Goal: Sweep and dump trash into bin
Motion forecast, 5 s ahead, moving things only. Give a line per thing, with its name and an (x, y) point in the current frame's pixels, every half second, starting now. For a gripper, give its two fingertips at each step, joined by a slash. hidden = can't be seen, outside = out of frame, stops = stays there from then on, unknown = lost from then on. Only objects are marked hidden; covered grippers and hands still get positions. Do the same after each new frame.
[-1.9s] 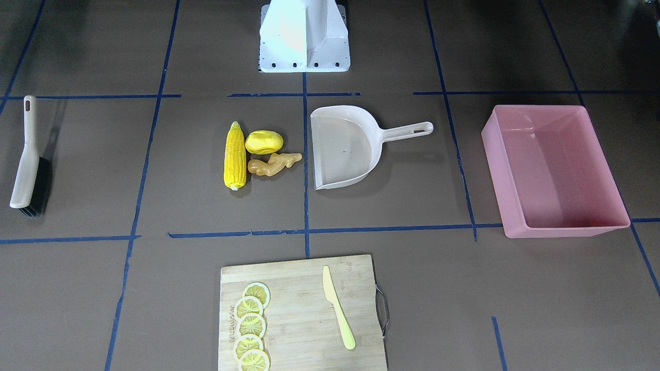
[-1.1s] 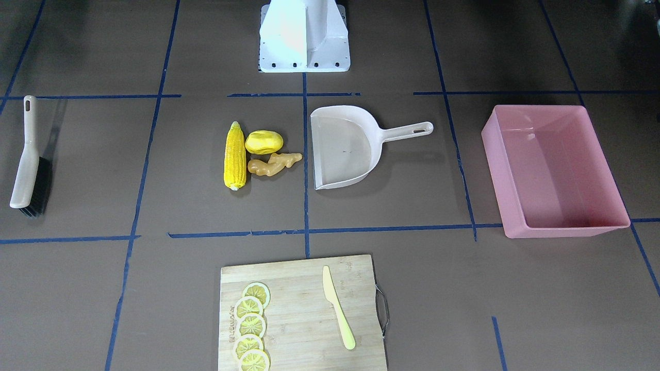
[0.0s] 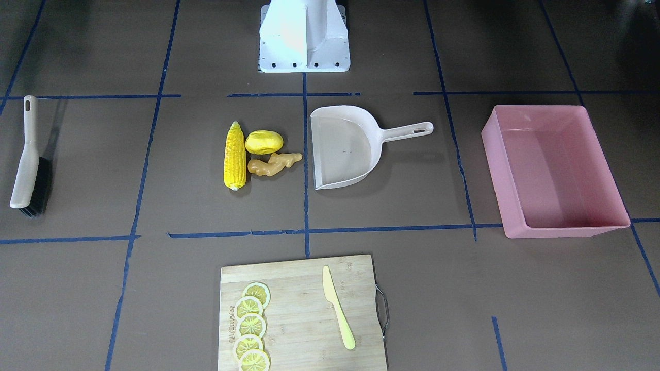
white hand brush with black bristles: (30, 167) (30, 167) (30, 167) (30, 167) (30, 167) (31, 167) (35, 166) (38, 166) (47, 165) (52, 164) (55, 162)
robot's left gripper: outside outside outside/(656, 141) outside/(655, 141) outside/(655, 141) outside/(655, 141) outside/(655, 141) outside/(647, 149) (633, 171)/(591, 145) (531, 162)/(501, 129) (457, 148)/(438, 116)
robot's right gripper: outside outside (6, 128)/outside (36, 142)/outside (48, 139)/(11, 142) (43, 140)/(26, 141) (42, 140)/(31, 141) (48, 139)/(37, 140) (59, 136)/(48, 137) (63, 135)/(52, 136) (66, 134)/(55, 135)

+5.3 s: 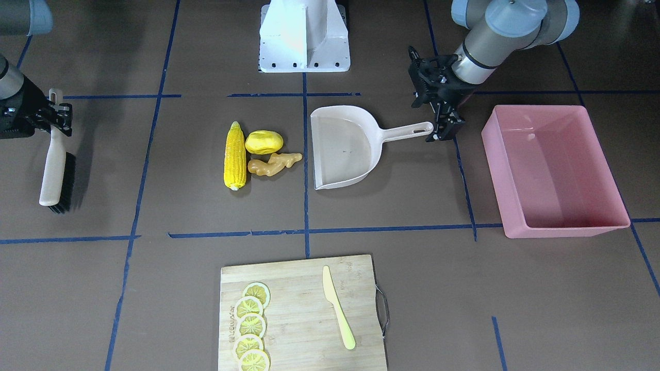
robot's left gripper: (429, 141)/(416, 110) (407, 140)/(397, 110) (401, 148)/(391, 119) (399, 150)/(390, 120) (398, 153)/(390, 124) (395, 152)/(389, 134) (396, 150)/(393, 140) (403, 153)/(401, 143) (411, 154)/(410, 144) (407, 152)/(405, 143) (394, 147)/(393, 138)

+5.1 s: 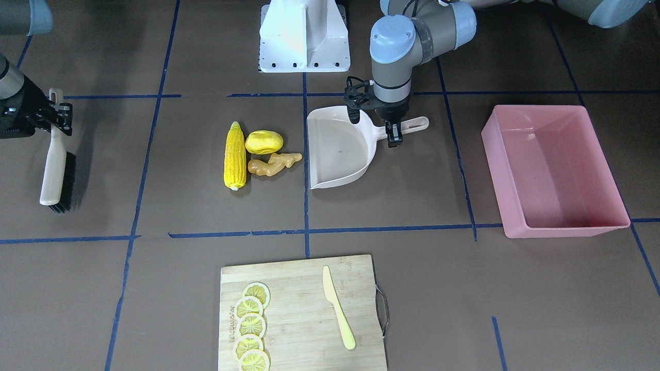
white hand brush with black bristles: (57, 162) (68, 160) (80, 159) (122, 156) (169, 152) (197, 147) (213, 145) (229, 143) (244, 141) (259, 139) (271, 137)
yellow corn cob: (235, 157) (235, 157) (235, 157) (235, 157) (235, 157) (235, 157) (239, 157) (248, 157) (263, 155) (278, 154) (288, 153)
yellow lemon-like piece: (264, 142) (264, 142) (264, 142) (264, 142) (264, 142) (264, 142) (269, 142) (278, 139) (291, 134) (304, 129) (314, 128)
ginger root: (273, 164) (273, 164) (273, 164) (273, 164) (273, 164) (273, 164) (276, 164) (283, 162) (295, 158) (306, 153) (316, 153)
robot's right gripper: (68, 134)/(57, 134) (68, 134)/(57, 134) (84, 133)/(74, 134) (132, 130)/(122, 130) (176, 129)/(167, 129) (209, 125)/(200, 125) (224, 123)/(215, 123) (241, 122)/(232, 123) (260, 119)/(251, 119) (271, 115)/(262, 115) (282, 111)/(273, 111)

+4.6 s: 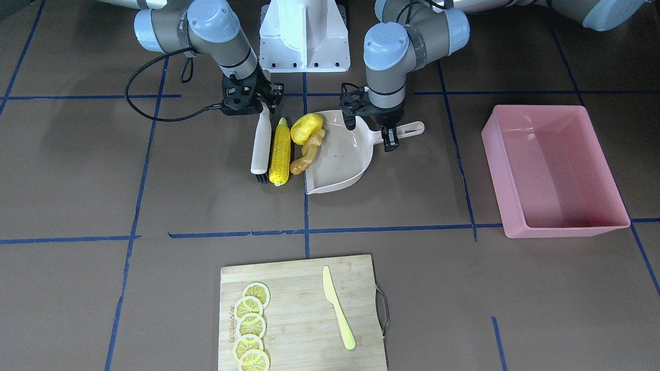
white hand brush with black bristles: (262, 138) (273, 137) (283, 136) (293, 136) (301, 136) (306, 135) (308, 134) (309, 133) (300, 130) (290, 130) (277, 132)
yellow corn cob: (280, 154) (290, 153) (299, 153) (308, 152) (319, 152) (325, 151) (328, 151) (330, 151) (325, 151) (319, 151) (314, 152)
yellow lemon-like piece: (306, 128) (315, 129) (324, 129) (332, 131) (339, 132) (344, 133) (346, 132) (348, 132) (345, 134) (341, 136) (338, 137)
ginger root: (308, 153) (318, 153) (328, 153) (338, 155) (347, 158) stops
robot's right gripper: (273, 114)/(264, 114) (285, 111)/(276, 112) (296, 112)/(287, 113) (305, 114)/(297, 114) (313, 113)/(304, 114) (316, 111)/(307, 112) (319, 111)/(310, 111) (320, 109)/(311, 109) (315, 105)/(306, 106) (301, 103)/(291, 104) (288, 107)/(279, 107)

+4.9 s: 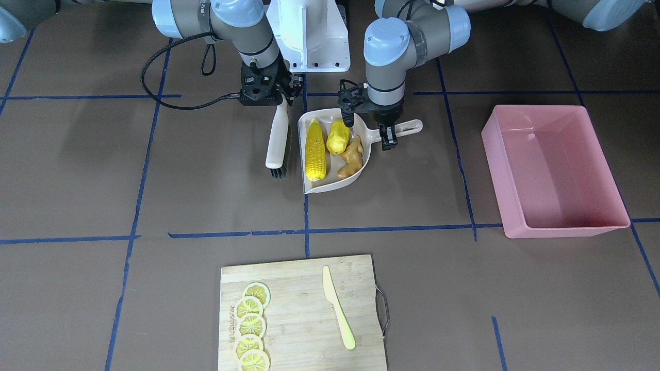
white hand brush with black bristles: (279, 131) (272, 134) (264, 137) (259, 141) (254, 144) (251, 147) stops
white dustpan: (340, 147) (339, 148) (338, 148) (340, 148) (353, 149) (386, 153) (443, 156) (496, 158) (540, 161) (583, 164) (604, 169)
yellow corn cob: (315, 151) (314, 152) (314, 152) (319, 151) (336, 151) (370, 154) (429, 156) (482, 159) (527, 162) (571, 165) (588, 171)
yellow lemon-like piece: (338, 137) (337, 138) (335, 138) (339, 135) (355, 134) (389, 136) (448, 138) (501, 141) (544, 144) (586, 147) (605, 152)
ginger root: (352, 158) (351, 159) (350, 160) (352, 160) (367, 163) (400, 170) (458, 175) (511, 178) (556, 180) (601, 182) (622, 187)
robot's left gripper: (386, 150)/(384, 141) (386, 150)/(384, 141) (384, 151)/(381, 142) (382, 151)/(379, 141) (392, 153)/(388, 143) (425, 160)/(421, 149) (491, 168)/(487, 156) (557, 179)/(552, 166) (617, 180)/(612, 168) (637, 172)/(631, 161) (659, 174)/(653, 163)
robot's right gripper: (291, 106)/(282, 106) (284, 109)/(275, 109) (275, 113)/(266, 112) (269, 117)/(259, 117) (265, 119)/(255, 119) (260, 122)/(251, 122) stops

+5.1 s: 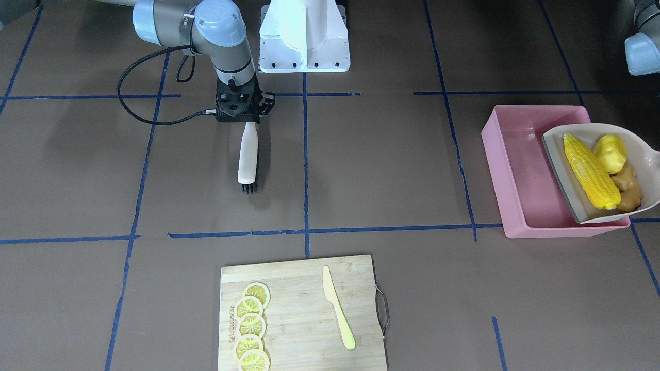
white dustpan: (608, 171) (617, 157) (625, 143) (631, 145) (638, 146) (645, 147) (650, 147) (653, 147) (656, 147) (653, 146) (648, 145)
yellow corn cob: (591, 173) (579, 160) (565, 149) (531, 162) (510, 170) stops
yellow lemon-like piece: (609, 154) (604, 137) (597, 121) (554, 128) (528, 133) stops
ginger root: (627, 189) (632, 172) (635, 156) (614, 150) (604, 147) (612, 149) (617, 150) (620, 150) (623, 150) (584, 169) (540, 191)

